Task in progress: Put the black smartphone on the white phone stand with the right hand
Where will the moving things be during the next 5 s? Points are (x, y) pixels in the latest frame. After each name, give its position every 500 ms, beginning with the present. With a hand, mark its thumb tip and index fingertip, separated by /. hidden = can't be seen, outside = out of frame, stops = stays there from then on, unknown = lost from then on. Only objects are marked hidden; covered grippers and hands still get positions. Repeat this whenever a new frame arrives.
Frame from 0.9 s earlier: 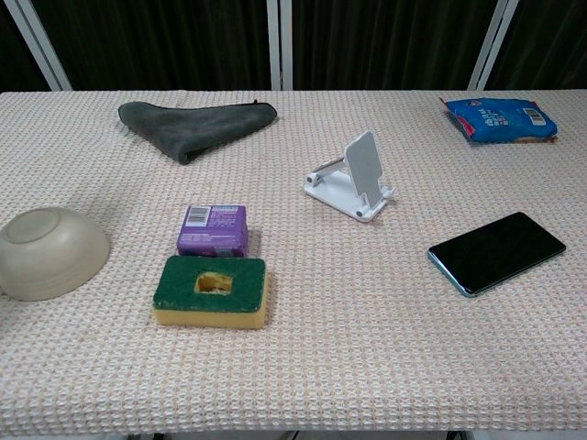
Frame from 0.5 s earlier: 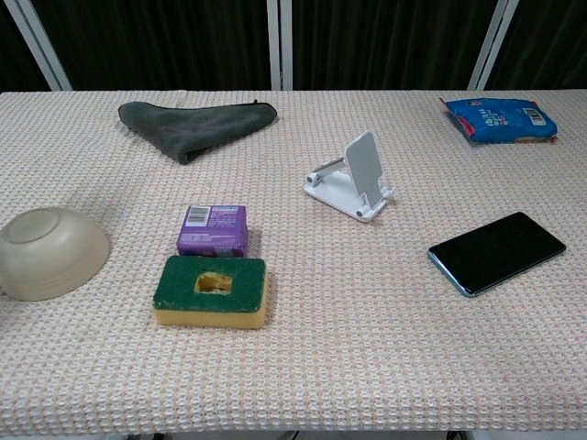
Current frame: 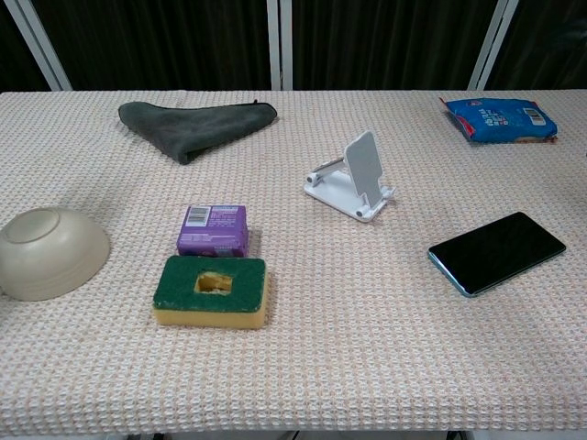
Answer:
black smartphone: (497, 254) (497, 254) (497, 254) (499, 256) (501, 258) (492, 249) (490, 242) (504, 199) (485, 146) (435, 124) (397, 120)
right robot hand: outside (579, 268)/(484, 199) (539, 285)/(455, 216) (511, 293)/(443, 234) (504, 289)/(451, 243) (497, 281)/(444, 230) (497, 272)/(446, 218) (510, 226)/(473, 168) (485, 159)/(469, 98) (431, 119)/(432, 77) (392, 106)/(400, 77)

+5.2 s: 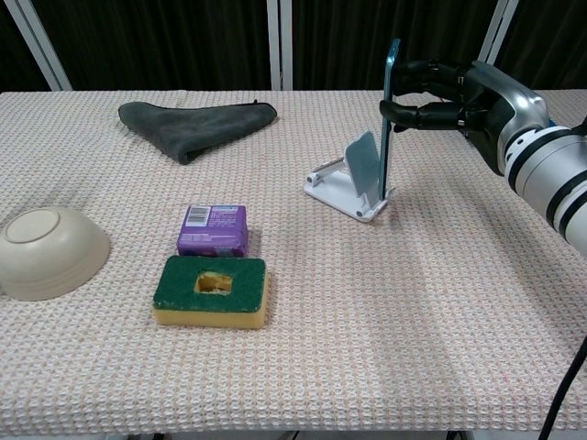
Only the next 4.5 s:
black smartphone: (387, 121) (380, 131) (374, 137) (366, 140) (365, 137) (366, 141) (354, 142) (347, 142) stops
white phone stand: (351, 180) (350, 179) (346, 178) (340, 177) (338, 176) (342, 177) (339, 177) stops
right robot hand: (382, 106)/(389, 79) (372, 118)/(379, 85) (364, 125)/(371, 89) (355, 129)/(362, 93) (354, 127)/(361, 89) (354, 132)/(360, 94) (347, 149)/(364, 96) (367, 151)/(393, 77) outside outside

